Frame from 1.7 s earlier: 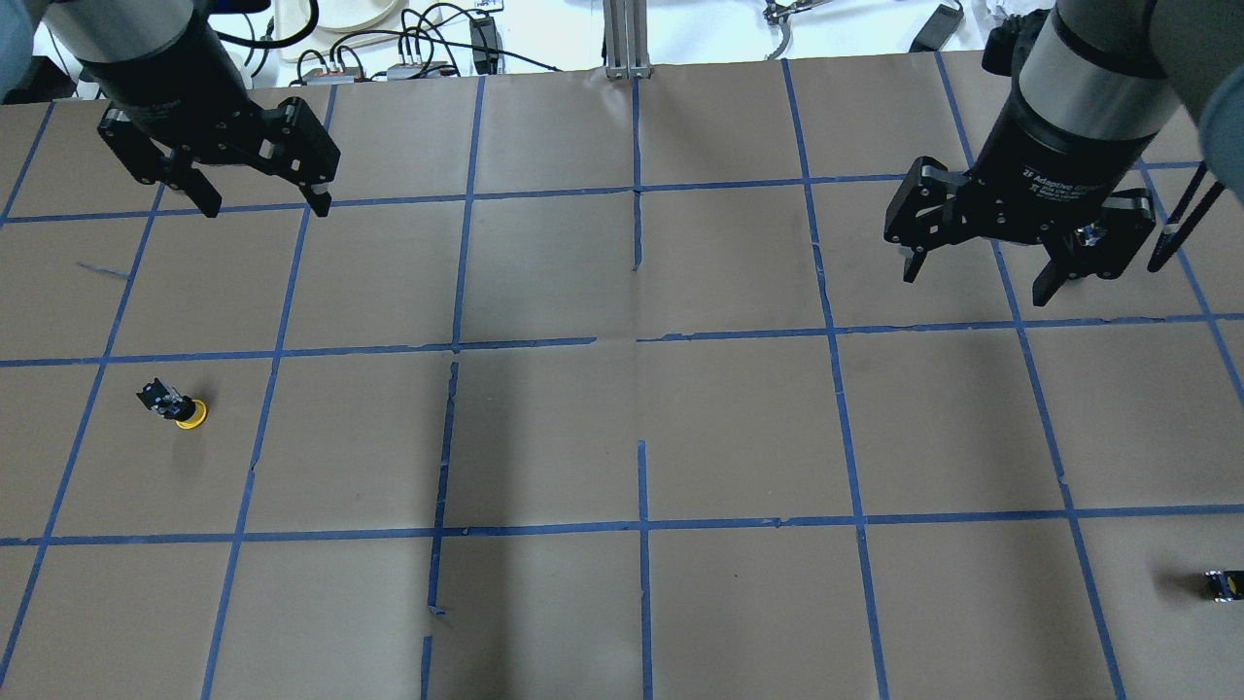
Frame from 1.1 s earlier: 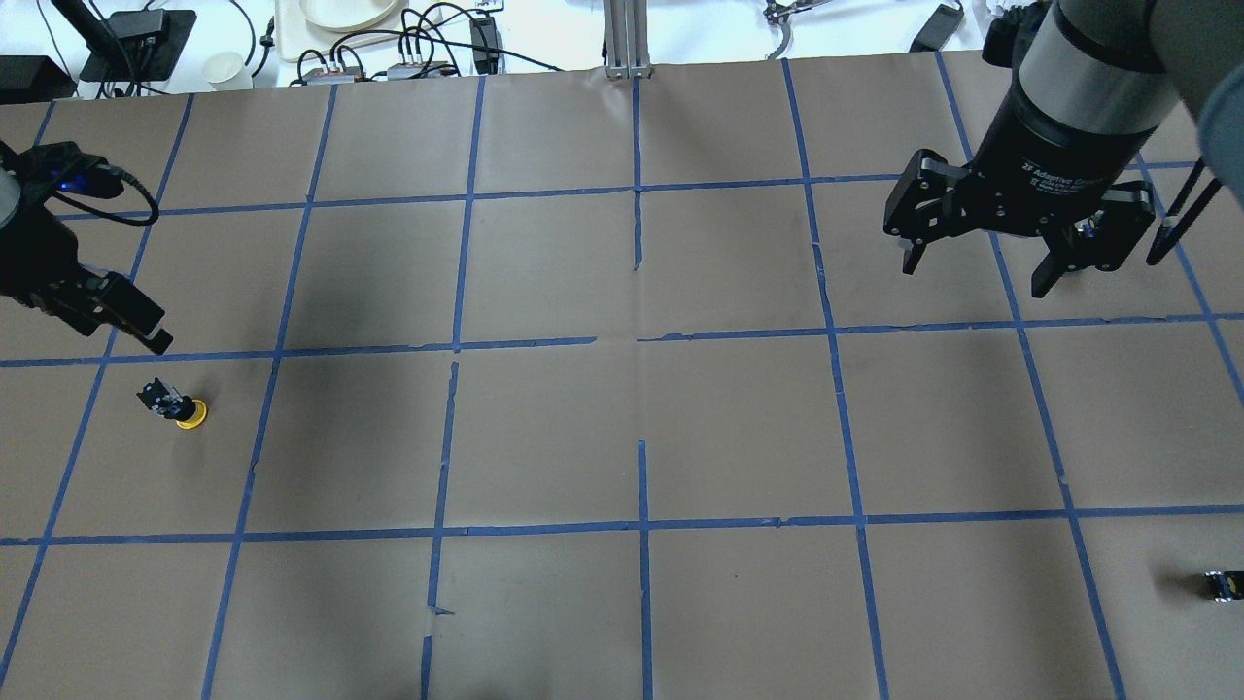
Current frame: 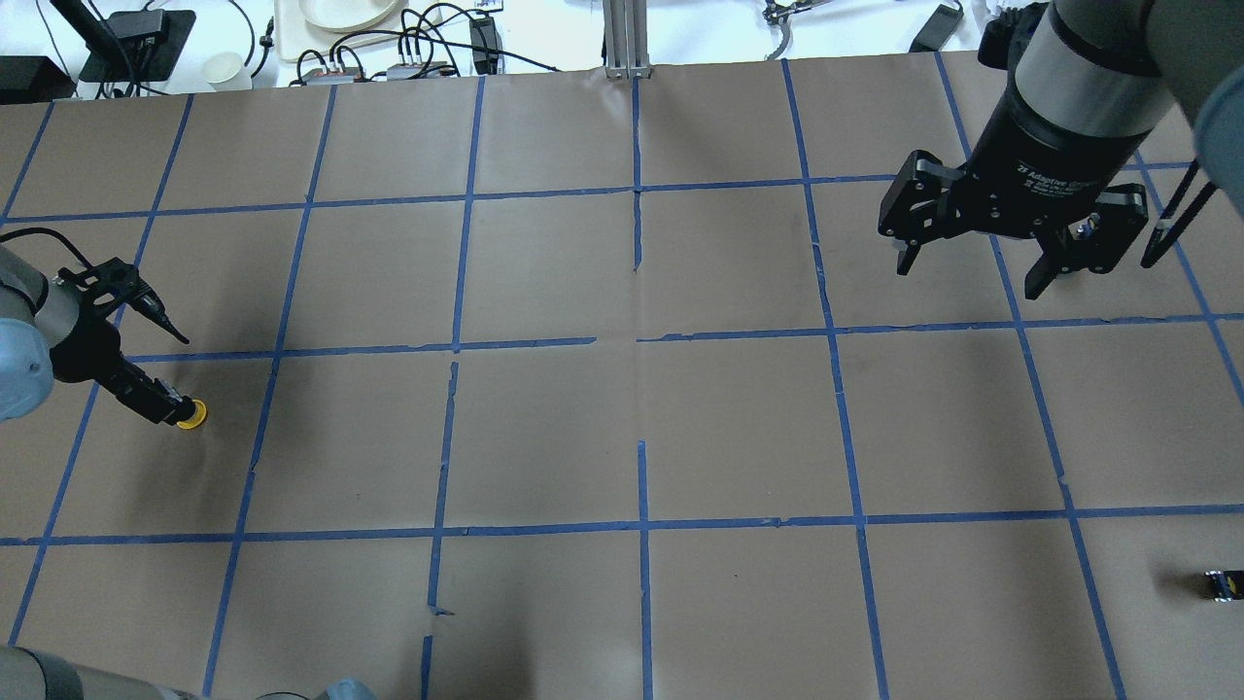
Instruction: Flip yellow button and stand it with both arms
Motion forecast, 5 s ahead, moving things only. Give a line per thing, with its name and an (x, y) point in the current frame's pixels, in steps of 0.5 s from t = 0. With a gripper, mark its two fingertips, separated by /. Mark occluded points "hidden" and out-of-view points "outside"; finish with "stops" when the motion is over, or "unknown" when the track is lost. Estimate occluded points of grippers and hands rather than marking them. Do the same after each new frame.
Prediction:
yellow push button: (173, 404) (184, 383) (195, 361) (205, 340) (326, 257) (535, 224) (674, 186) (722, 139) (732, 111) (736, 104) (738, 101)
robot's left gripper: (137, 377)/(177, 414) (147, 384)/(179, 415) (152, 378)/(169, 396) (176, 325)/(194, 343) (290, 236)/(311, 246) (501, 213)/(524, 209) (638, 188)/(657, 163) (686, 155)/(694, 119) (700, 130)/(704, 92) (702, 125)/(706, 84) (702, 121)/(706, 80)
robot's right gripper: (914, 268)/(1032, 290) (912, 267)/(1030, 289) (911, 268)/(1029, 290) (912, 269)/(1030, 291) (912, 269)/(1030, 292) (911, 270)/(1028, 292) (857, 225)/(951, 288) (870, 152)/(922, 255) (840, 110)/(872, 235) (817, 61)/(836, 195) (795, 40)/(805, 174)

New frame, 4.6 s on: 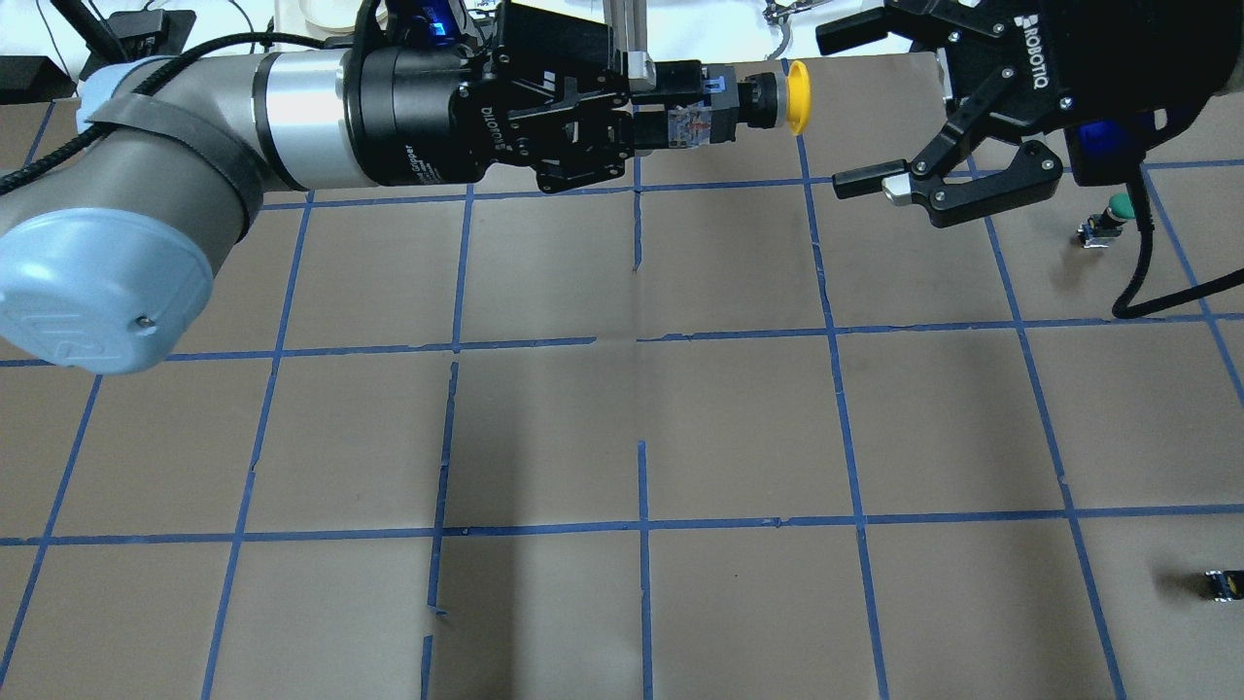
yellow push button: (737, 103) (738, 101) (739, 99) (739, 99) (739, 104) (744, 98) (814, 123) (908, 217) (1035, 307) (1099, 319) (1158, 330)
robot's left gripper: (702, 124)/(706, 83) (702, 120)/(707, 79) (703, 120)/(707, 78) (703, 120)/(707, 79) (703, 123)/(707, 81) (683, 148)/(690, 47) (656, 180)/(682, 85) (547, 187)/(610, 129) (398, 210)/(479, 196) (318, 216)/(408, 220) (311, 227)/(401, 221)
robot's right gripper: (815, 52)/(830, 186) (789, 43)/(800, 176) (781, 48)/(791, 178) (775, 57)/(785, 178) (765, 88)/(769, 149) (770, 82)/(774, 143) (838, 104)/(847, 163) (933, 196)/(961, 242) (1038, 277)/(1082, 290) (1114, 299)/(1148, 289) (1172, 322)/(1193, 298)

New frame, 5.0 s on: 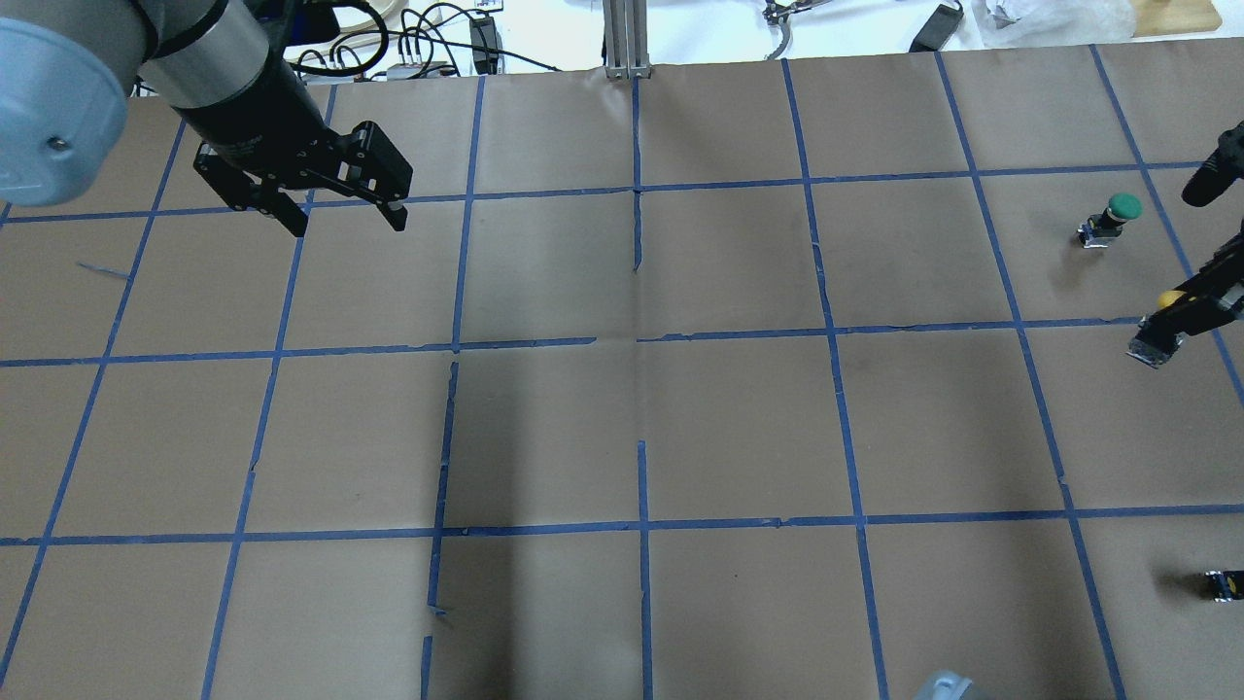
yellow push button: (1160, 331) (1178, 344) (1172, 346) (1174, 360) (1170, 367) (1166, 377) (1160, 380) stops
robot's left gripper: (310, 227)/(400, 221) (279, 231)/(375, 230) (283, 230)/(380, 232) (286, 226)/(383, 226) (286, 223)/(383, 223) stops
robot's right gripper: (1174, 322)/(1194, 298) (1201, 345)/(1209, 317) (1194, 352)/(1194, 321) (1200, 366)/(1197, 335) (1195, 372)/(1190, 341) (1192, 382)/(1185, 351) (1193, 397)/(1182, 350) (1219, 395)/(1210, 327) outside (1159, 300)/(1223, 249) (991, 308)/(1098, 295)

